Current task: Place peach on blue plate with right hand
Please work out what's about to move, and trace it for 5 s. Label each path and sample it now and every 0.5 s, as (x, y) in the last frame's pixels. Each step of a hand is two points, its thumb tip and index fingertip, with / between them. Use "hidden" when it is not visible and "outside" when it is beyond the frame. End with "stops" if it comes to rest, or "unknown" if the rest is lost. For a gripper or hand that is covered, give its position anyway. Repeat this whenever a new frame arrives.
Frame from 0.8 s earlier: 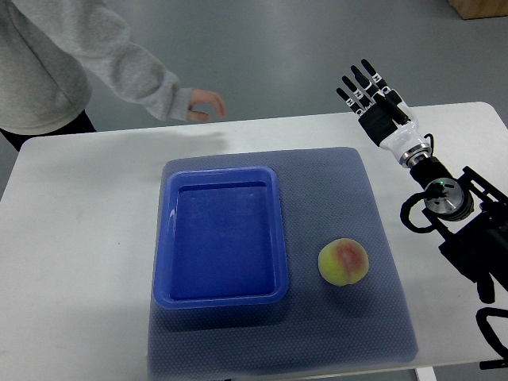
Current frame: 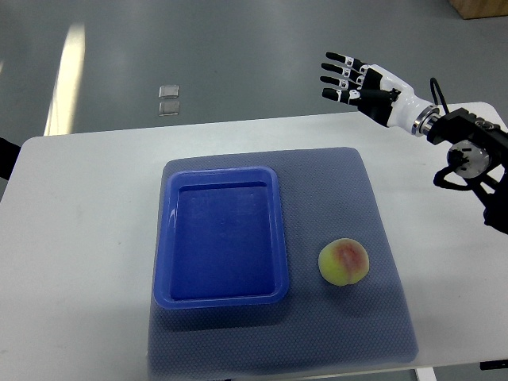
yellow-red peach: (344, 262) (344, 262) (344, 262) (344, 262) (342, 239) (339, 183) (335, 127) (279, 140) (209, 195) (211, 225) (210, 228)
black and white robot hand: (325, 94)/(327, 55) (341, 161)/(309, 120) (353, 226)/(301, 185) (356, 270)/(307, 230) (353, 259)/(308, 218) (347, 206)/(305, 167) (342, 152)/(301, 115) (284, 164)/(249, 131) (213, 215)/(185, 187) (219, 238)/(189, 205) (241, 168)/(213, 118)

